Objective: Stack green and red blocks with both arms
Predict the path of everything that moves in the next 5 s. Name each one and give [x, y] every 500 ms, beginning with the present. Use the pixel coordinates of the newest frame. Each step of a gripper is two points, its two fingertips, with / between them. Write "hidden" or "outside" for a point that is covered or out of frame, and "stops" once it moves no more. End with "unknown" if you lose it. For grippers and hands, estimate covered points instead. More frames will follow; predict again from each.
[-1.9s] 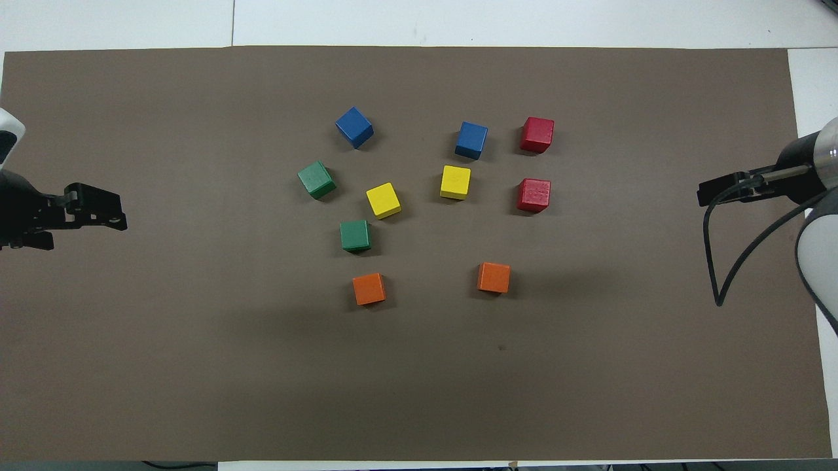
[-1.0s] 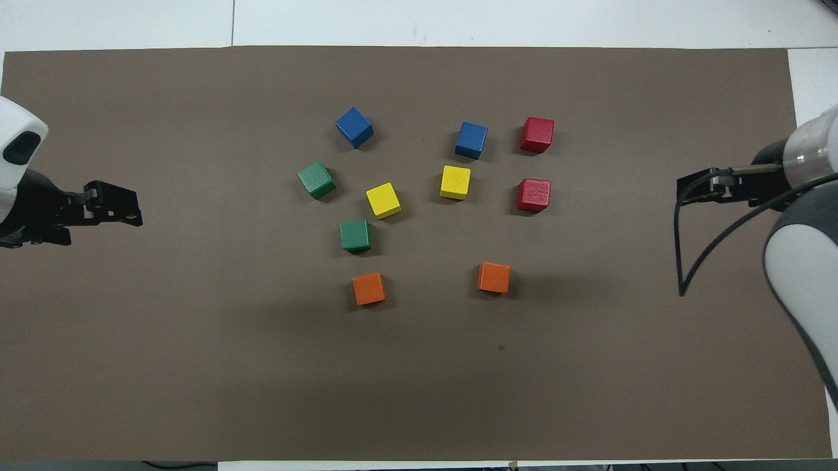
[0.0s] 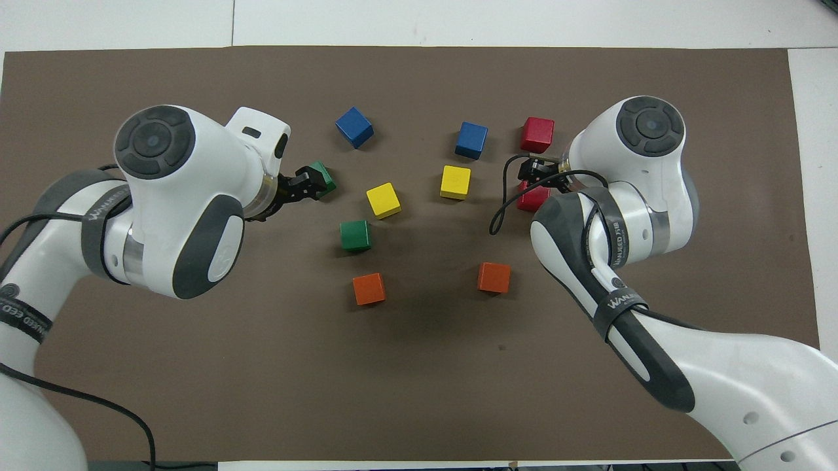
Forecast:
green block: [355, 235] [355, 235] [355, 235] [336, 231] [242, 214] [158, 204] [169, 208] stops
red block: [533, 195] [533, 195] [533, 195] [571, 194] [665, 197] [670, 207] stops
robot's left gripper: [310, 193]/[261, 213] [365, 220]/[320, 237] [374, 220]/[331, 236] [374, 230]/[346, 243] [260, 211]/[231, 220] [172, 200]/[144, 204] [184, 204]/[158, 209] [190, 210]/[160, 215] [196, 167]/[150, 184] [315, 140]/[275, 168] [325, 151]/[287, 177]
robot's right gripper: [579, 196]/[533, 182] [561, 202]/[516, 192] [552, 205]/[521, 199] [563, 201]/[537, 197] [680, 205]/[652, 205] [685, 217]/[658, 216] [685, 217]/[652, 217] [689, 182]/[638, 181] [601, 147]/[553, 139] [570, 136]/[525, 128] [563, 132]/[521, 124]

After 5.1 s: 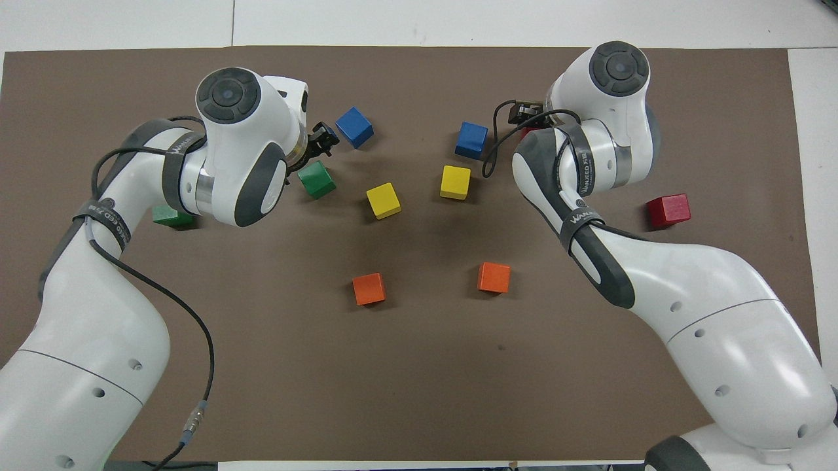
green block: [316, 179] [316, 179] [318, 180] [244, 178] [141, 194] [149, 203] stops
red block: [537, 135] hidden hidden [680, 182] [680, 196] [685, 202] stops
robot's left gripper: [329, 155]/[291, 181] [329, 161]/[297, 185] [331, 169]/[307, 187] [257, 169]/[229, 181] [152, 195]/[121, 200] [166, 202]/[137, 204] [172, 204]/[144, 207] [172, 204]/[143, 206] [157, 196]/[105, 202] [81, 232]/[14, 241] [92, 239]/[26, 248]
robot's right gripper: [558, 135]/[519, 128] [544, 140]/[519, 136] [578, 136]/[551, 134] [684, 189]/[656, 192] [685, 201]/[657, 205] [692, 203]/[665, 207] [695, 203]/[667, 207] [694, 204]/[667, 207] [709, 199]/[661, 204] [758, 173]/[701, 181] [784, 188]/[719, 201]

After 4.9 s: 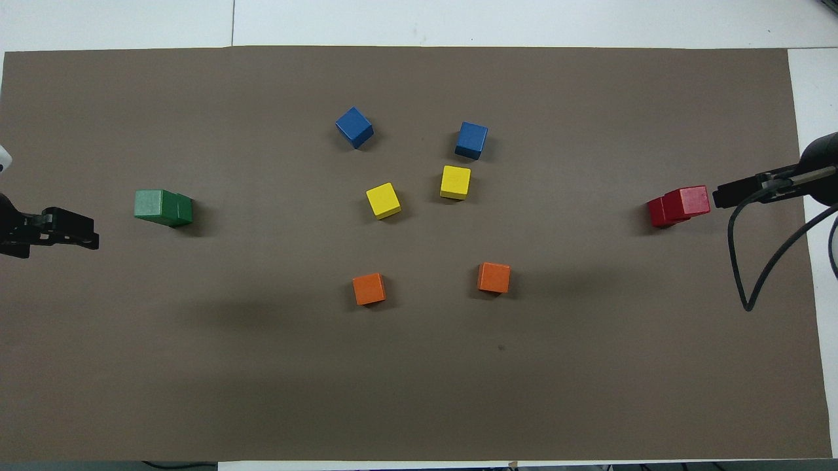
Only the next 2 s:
robot's left gripper: [90, 240]/[24, 249] [102, 241]/[35, 248] [101, 232]/[32, 238] stops
robot's right gripper: [784, 186]/[719, 199] [779, 207]/[716, 220] [782, 207]/[715, 216] [793, 207]/[726, 215] [790, 207]/[724, 215]

